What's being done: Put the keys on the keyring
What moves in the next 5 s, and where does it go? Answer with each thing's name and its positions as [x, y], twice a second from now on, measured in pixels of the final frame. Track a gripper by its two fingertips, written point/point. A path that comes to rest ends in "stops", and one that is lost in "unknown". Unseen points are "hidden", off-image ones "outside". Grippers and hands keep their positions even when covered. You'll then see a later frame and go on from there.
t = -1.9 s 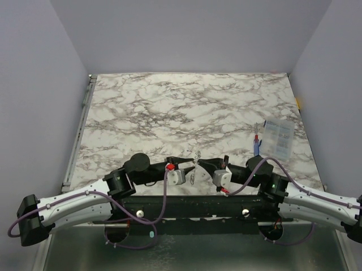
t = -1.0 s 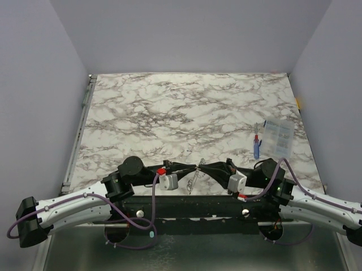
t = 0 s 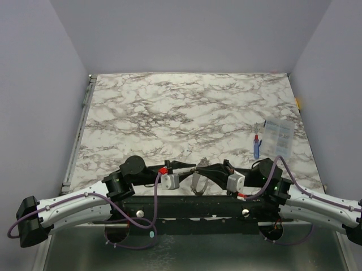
large flat metal keyring: [200, 177] [201, 178] [201, 179] [200, 178] [197, 178] [200, 177] [198, 177] [192, 177] stops
robot's left gripper: [197, 166]/[197, 171] [197, 166]/[197, 174] [197, 167]/[198, 175] [196, 166]/[197, 177] [195, 163]/[197, 177] [196, 168]/[196, 171] [196, 164]/[197, 175] [193, 158]/[195, 172] stops

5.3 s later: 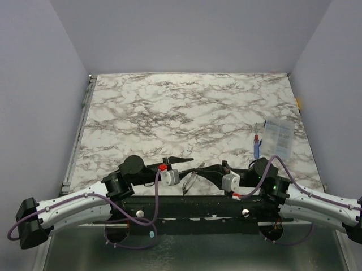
large flat metal keyring: [193, 178] [193, 176] [194, 178] [196, 178] [193, 177] [192, 175] [195, 172] [196, 167] [196, 168] [195, 171] [196, 173]
robot's left gripper: [194, 160]/[196, 169] [195, 161]/[196, 169] [197, 169]/[197, 169] [197, 168]/[197, 168] [195, 166]/[195, 166] [193, 166]/[193, 166] [194, 164]/[194, 166] [195, 160]/[196, 167] [193, 156]/[195, 164] [189, 151]/[191, 159] [196, 162]/[197, 170]
robot's right gripper: [196, 170]/[196, 170] [195, 170]/[195, 170] [196, 169]/[196, 169] [196, 167]/[196, 166] [195, 168]/[195, 165] [193, 166]/[193, 165] [195, 164]/[195, 164] [198, 160]/[198, 160] [199, 161]/[199, 161] stops

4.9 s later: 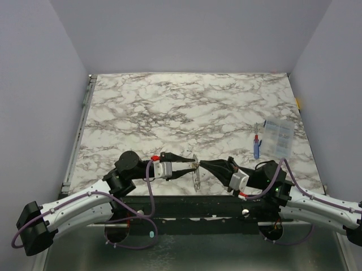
large flat metal keyring: [196, 173] [195, 173] [195, 171] [194, 169] [194, 167] [184, 178] [171, 179] stops
robot's left gripper: [195, 161]/[196, 169] [196, 164]/[197, 168] [196, 163]/[196, 163] [193, 160]/[193, 160] [193, 164]/[193, 164] [194, 164]/[194, 164] [190, 156]/[192, 161] [181, 137]/[190, 147] [186, 151]/[196, 158] [178, 170]/[189, 175] [155, 161]/[167, 163]
robot's right gripper: [200, 162]/[200, 162] [198, 164]/[198, 164] [198, 166]/[198, 165] [194, 167]/[195, 160] [193, 166]/[194, 160] [194, 163]/[194, 162] [194, 165]/[194, 159] [188, 154]/[199, 133] [198, 151]/[217, 143] [216, 147]/[237, 147] [222, 144]/[243, 145]

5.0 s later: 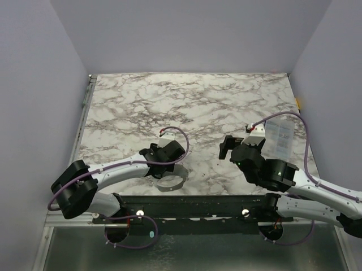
large flat metal keyring: [171, 178] [172, 177] [172, 177] [172, 177] [172, 177] [171, 177] [172, 176] [171, 174] [172, 166] stops
robot's left gripper: [155, 161]/[168, 163] [157, 157]/[167, 160] [160, 158]/[172, 161] [164, 154]/[173, 157] [163, 156]/[172, 158] [164, 159]/[171, 161] [164, 155]/[168, 155] [163, 152]/[166, 153] [165, 140]/[165, 140] [160, 145]/[168, 146] [164, 157]/[171, 159]
robot's right gripper: [222, 143]/[243, 145] [222, 145]/[243, 146] [219, 145]/[240, 145] [216, 146]/[237, 144] [213, 146]/[234, 144] [209, 148]/[230, 145] [208, 149]/[228, 145] [207, 148]/[227, 144] [201, 147]/[221, 139] [198, 149]/[217, 140] [190, 164]/[204, 158]

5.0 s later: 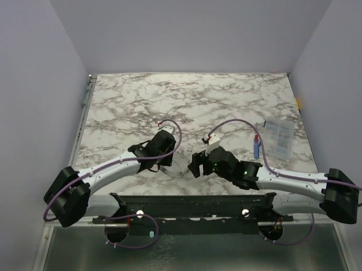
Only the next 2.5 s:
large flat metal keyring: [173, 163] [173, 163] [172, 161] [172, 155] [174, 150] [173, 148]
yellow-headed key: hidden [163, 146] [157, 147] hidden hidden [175, 129]
robot's left gripper: [164, 157]/[171, 159] [148, 140]/[156, 142] [142, 135]/[150, 136] [140, 134]/[148, 135] [139, 133]/[147, 135] [130, 132]/[152, 134]
robot's right gripper: [189, 165]/[202, 159] [167, 172]/[177, 166] [153, 168]/[163, 163] [154, 149]/[164, 145] [156, 146]/[169, 137] [185, 110]/[205, 103]

